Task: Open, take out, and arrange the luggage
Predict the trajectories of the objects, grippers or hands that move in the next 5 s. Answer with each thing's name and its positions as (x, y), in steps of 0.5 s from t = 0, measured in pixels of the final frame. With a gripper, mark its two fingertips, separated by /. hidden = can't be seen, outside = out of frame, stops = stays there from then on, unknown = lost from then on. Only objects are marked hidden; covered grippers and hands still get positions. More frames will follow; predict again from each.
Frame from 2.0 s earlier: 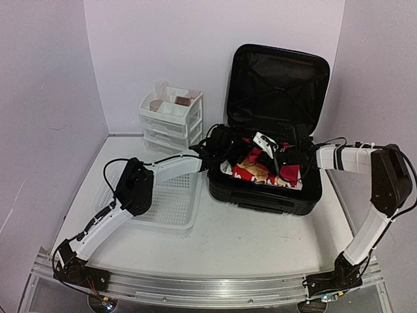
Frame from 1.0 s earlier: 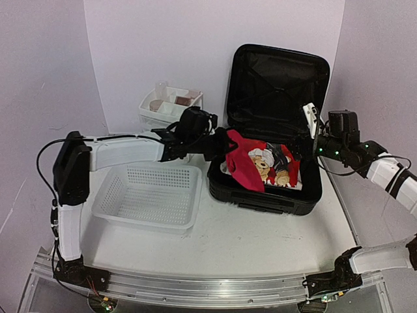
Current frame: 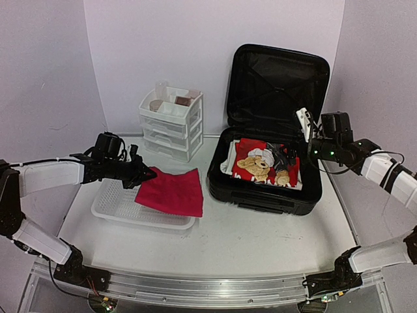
plain red folded garment: (172, 192) (158, 202) (156, 202) stops
robot's left gripper: (155, 176)/(156, 175) (148, 186)/(149, 186) (141, 189)/(141, 188) (119, 192)/(131, 190) (147, 160)/(160, 154) (180, 161)/(191, 153) (179, 163)/(190, 155) (180, 163)/(191, 155) (185, 159)/(195, 151) (193, 157)/(203, 149) (211, 161)/(219, 145)
robot's right gripper: (281, 150)/(302, 141) (281, 152)/(302, 143) (280, 151)/(301, 142) (279, 152)/(300, 143) (271, 161)/(291, 150) (244, 185)/(252, 163) (243, 179)/(250, 159) (245, 172)/(255, 153) (245, 172)/(256, 152) (247, 167)/(257, 149) (248, 161)/(250, 158)

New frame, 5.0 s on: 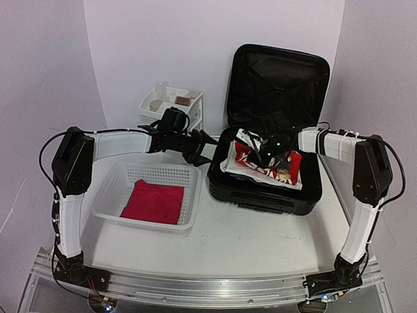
red teddy bear shirt: (268, 160) (269, 160) (269, 160) (270, 161) (271, 162) (268, 165) (250, 165) (213, 169) (182, 184) (162, 192) (154, 198)
robot's left gripper: (212, 161)/(219, 145) (233, 162)/(239, 142) (238, 161)/(244, 146) (239, 162)/(244, 150) (242, 158)/(244, 151) (245, 156)/(245, 155) (243, 141)/(244, 140) (195, 147)/(196, 146) (153, 170)/(154, 169) (139, 178)/(140, 177) (133, 182)/(134, 182)
robot's right gripper: (249, 160)/(250, 159) (250, 160)/(250, 160) (252, 159)/(252, 159) (254, 158)/(254, 158) (253, 160)/(253, 160) (255, 169)/(265, 153) (267, 148)/(285, 134) (269, 151)/(287, 137) (269, 150)/(287, 136) (271, 153)/(289, 139) (273, 154)/(290, 139)

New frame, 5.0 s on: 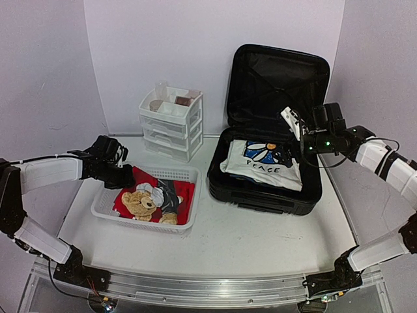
robot's left gripper: (132, 182)/(133, 182) (119, 186)/(128, 186) (121, 166)/(137, 159) (151, 167)/(164, 158) (151, 166)/(165, 158) (152, 166)/(165, 158) (153, 167)/(165, 158) (153, 166)/(166, 158) (164, 159)/(176, 150) (180, 152)/(191, 141) (180, 154)/(191, 143)
robot's right gripper: (273, 154)/(290, 139) (271, 154)/(289, 139) (255, 163)/(270, 145) (232, 176)/(245, 158) (230, 170)/(244, 154) (233, 163)/(243, 152) (230, 168)/(241, 153) (233, 166)/(238, 159) (242, 155)/(243, 154) (237, 155)/(244, 150) (241, 172)/(250, 160)

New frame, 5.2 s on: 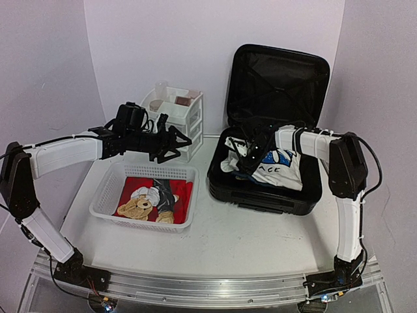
robot's left gripper: (180, 153)/(191, 142) (181, 153)/(191, 143) (181, 154)/(191, 143) (181, 154)/(191, 143) (181, 154)/(192, 143) (182, 154)/(192, 144) (182, 154)/(192, 144) (184, 154)/(194, 142) (211, 150)/(220, 133) (225, 160)/(235, 138) (226, 163)/(238, 141)
robot's right gripper: (243, 171)/(251, 160) (244, 172)/(253, 158) (249, 172)/(258, 159) (250, 174)/(259, 160) (247, 175)/(256, 161) (250, 174)/(258, 161) (250, 174)/(255, 166) (252, 169)/(253, 168) (257, 161)/(257, 160) stops

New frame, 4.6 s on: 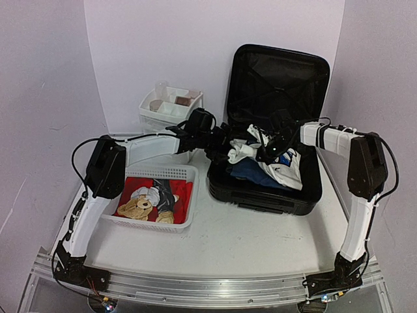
white PEACE flower shirt: (271, 160) (271, 160) (272, 160) (273, 160) (273, 160) (273, 161) (273, 161) (266, 160) (225, 166) (189, 172) (170, 192)
robot's left gripper: (229, 158)/(239, 136) (227, 166)/(239, 144) (235, 165)/(244, 143) (236, 163)/(244, 140) (240, 157)/(245, 133) (241, 155)/(247, 136) (243, 148)/(244, 147) (246, 140)/(247, 139) (222, 140)/(223, 140) (153, 156)/(154, 155) (128, 186)/(129, 186)
robot's right gripper: (258, 159)/(258, 159) (259, 157)/(259, 157) (259, 156)/(259, 156) (258, 158)/(259, 158) (258, 158)/(258, 158) (258, 158)/(258, 158) (256, 159)/(257, 159) (257, 151)/(273, 140) (267, 139)/(285, 128) (266, 142)/(283, 131) (263, 140)/(280, 129)

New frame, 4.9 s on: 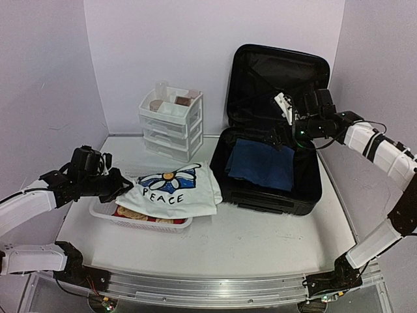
white PEACE flower shirt: (172, 192) (154, 195) (150, 196) (148, 196) stops
robot's left gripper: (130, 186)/(131, 185) (123, 184)/(124, 183) (118, 181)/(120, 181) (96, 173)/(110, 170) (115, 185)/(119, 184) (116, 189)/(121, 187) (113, 153)/(129, 147) (169, 154)/(185, 150) (187, 149)/(203, 142) (194, 130)/(208, 124) (210, 141)/(224, 136)
robot's right gripper: (263, 140)/(280, 128) (262, 143)/(279, 131) (261, 145)/(278, 132) (261, 147)/(278, 134) (191, 183)/(206, 170) (169, 208)/(180, 200) (184, 190)/(202, 174) (243, 170)/(257, 153) (244, 180)/(252, 160) (247, 174)/(253, 164) (252, 166)/(253, 166)

